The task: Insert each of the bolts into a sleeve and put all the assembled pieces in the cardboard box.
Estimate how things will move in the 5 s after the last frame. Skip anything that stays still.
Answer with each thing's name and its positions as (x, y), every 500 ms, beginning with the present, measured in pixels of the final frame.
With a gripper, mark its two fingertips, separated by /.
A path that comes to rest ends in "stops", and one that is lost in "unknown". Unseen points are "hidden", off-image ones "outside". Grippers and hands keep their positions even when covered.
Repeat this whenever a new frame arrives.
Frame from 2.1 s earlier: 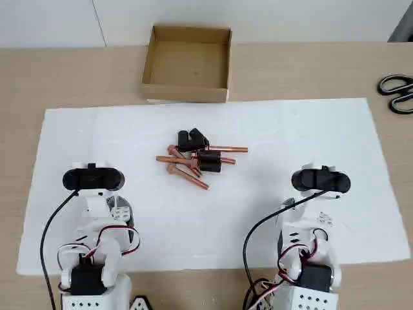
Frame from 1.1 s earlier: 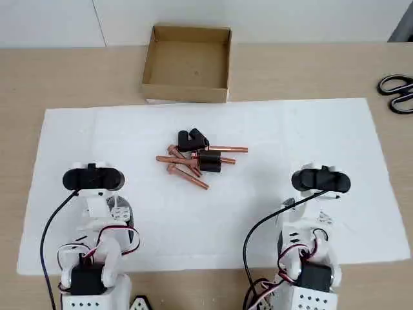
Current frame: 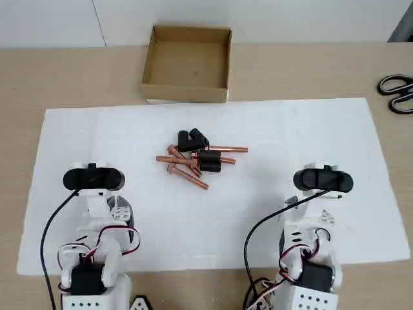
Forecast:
left gripper: (108, 198)/(115, 196) (90, 188)/(97, 186) (79, 181)/(85, 179) (81, 178)/(87, 175) (84, 177)/(90, 173) stops
right gripper: (294, 198)/(300, 199) (314, 189)/(321, 188) (319, 171)/(327, 169) (256, 156)/(262, 151) (195, 149)/(200, 140) (206, 142)/(213, 128) (224, 136)/(230, 120) (217, 147)/(223, 130) (210, 157)/(216, 141) (207, 163)/(212, 146) (207, 165)/(212, 148)

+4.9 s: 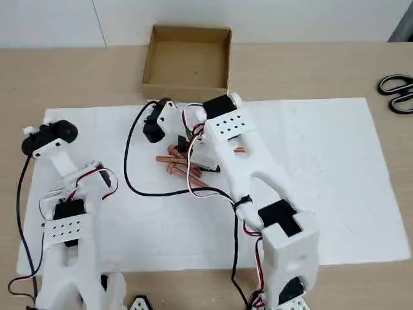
black sleeve: hidden hidden hidden hidden (242, 145) (264, 152) (264, 153) (263, 153) (262, 154) (269, 145) (287, 141)
left gripper: (85, 179)/(91, 175) (85, 179)/(91, 175) (85, 179)/(91, 175) (85, 179)/(91, 175) (85, 179)/(91, 175) (85, 179)/(91, 175) (85, 179)/(91, 175) (85, 179)/(91, 175) (85, 179)/(91, 175) (85, 179)/(91, 175) (111, 157)/(118, 156)
right gripper: (206, 165)/(212, 148) (207, 164)/(212, 149) (207, 163)/(212, 151) (216, 160)/(221, 148) (238, 148)/(247, 140) (259, 150)/(271, 148) (258, 151)/(270, 149) (257, 151)/(269, 149) (256, 152)/(269, 150) (263, 143)/(276, 141) (281, 138)/(294, 137)

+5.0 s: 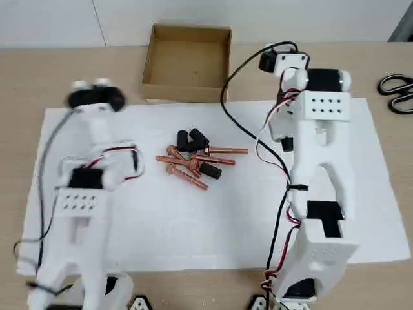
black sleeve: (287, 141) (299, 147) (298, 149) (297, 149) stops
copper bolt: (187, 177) (187, 177) (187, 177) (187, 177) (187, 177) (187, 177) (187, 177) (184, 180) (181, 184) (162, 184) (140, 182)
black sleeve: (199, 138) (199, 138) (199, 138) (199, 138) (199, 138) (199, 138) (199, 138) (206, 131) (213, 124) stops
black sleeve: (194, 145) (194, 145) (194, 145) (194, 145) (194, 145) (194, 145) (194, 145) (199, 143) (204, 141) stops
left gripper: (111, 157)/(118, 156) (143, 157)/(150, 158) (159, 161)/(166, 159) (160, 167)/(171, 159) (158, 167)/(177, 152) (160, 172)/(177, 158) (162, 176)/(177, 161) (165, 176)/(177, 165) (168, 176)/(176, 170) (154, 173)/(162, 170) (137, 170)/(145, 170)
right gripper: (281, 138)/(294, 137) (292, 143)/(305, 143) (292, 145)/(305, 145) (291, 145)/(304, 145) stops

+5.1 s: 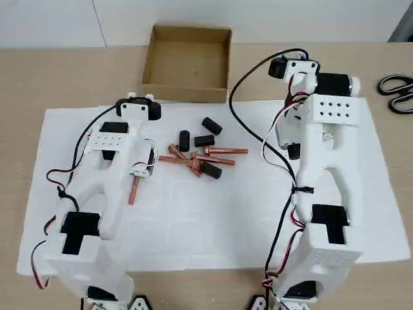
copper bolt: (136, 182) (136, 181) (127, 162) (136, 145) (145, 128) (154, 116) (164, 123) (174, 130) (179, 139) (185, 146) (185, 150)
left gripper: (134, 169)/(142, 170) (134, 168)/(142, 169) (125, 148)/(134, 149) (133, 134)/(143, 135) (141, 120)/(152, 120) (149, 110)/(161, 110) (158, 116)/(171, 117) (167, 122)/(180, 124) (173, 131)/(187, 133) (179, 138)/(194, 139) (179, 142)/(194, 144)
right gripper: (288, 145)/(301, 145) (288, 145)/(301, 145) (297, 116)/(311, 114) (274, 132)/(287, 128) (250, 147)/(262, 143) (227, 162)/(240, 156) (212, 172)/(224, 166) (197, 183)/(209, 175) (192, 185)/(204, 177) (192, 185)/(203, 177) (190, 190)/(200, 181)

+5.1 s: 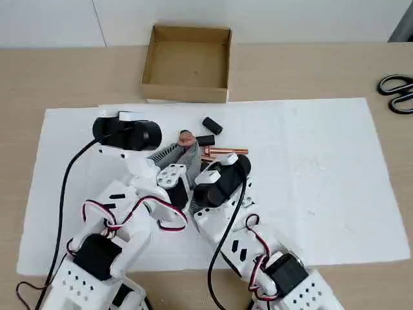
copper bolt: (185, 151) (185, 154) (184, 155) (184, 155) (184, 154) (184, 155) (184, 155) (185, 159) (186, 166) (185, 170) (187, 174)
left gripper: (179, 143)/(194, 145) (178, 146)/(193, 147) (178, 148)/(193, 149) (178, 147)/(193, 149) (178, 147)/(193, 148) (178, 147)/(193, 148) (178, 147)/(192, 148) (178, 151)/(193, 154) (179, 159)/(194, 162) (178, 164)/(192, 167) (180, 168)/(193, 172)

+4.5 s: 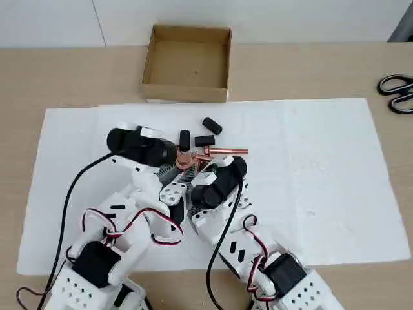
copper bolt: (185, 170) (187, 174) (188, 177) (190, 179) (191, 182) (193, 189) hidden hidden hidden (208, 48) hidden
left gripper: (178, 164)/(192, 167) (180, 168)/(193, 172) (181, 172)/(195, 176) (182, 175)/(196, 180) (181, 177)/(196, 182) (161, 168)/(181, 174) (120, 164)/(141, 166) (89, 165)/(110, 163) (89, 165)/(110, 164) (91, 168)/(111, 167) (91, 168)/(112, 167)
right gripper: (187, 191)/(197, 183) (187, 191)/(197, 183) (187, 191)/(197, 183) (187, 191)/(198, 183) (187, 191)/(198, 183) (186, 192)/(197, 183) (221, 174)/(234, 168) (254, 139)/(267, 135) (234, 66)/(246, 62) (203, 53)/(215, 49) (199, 57)/(210, 53)

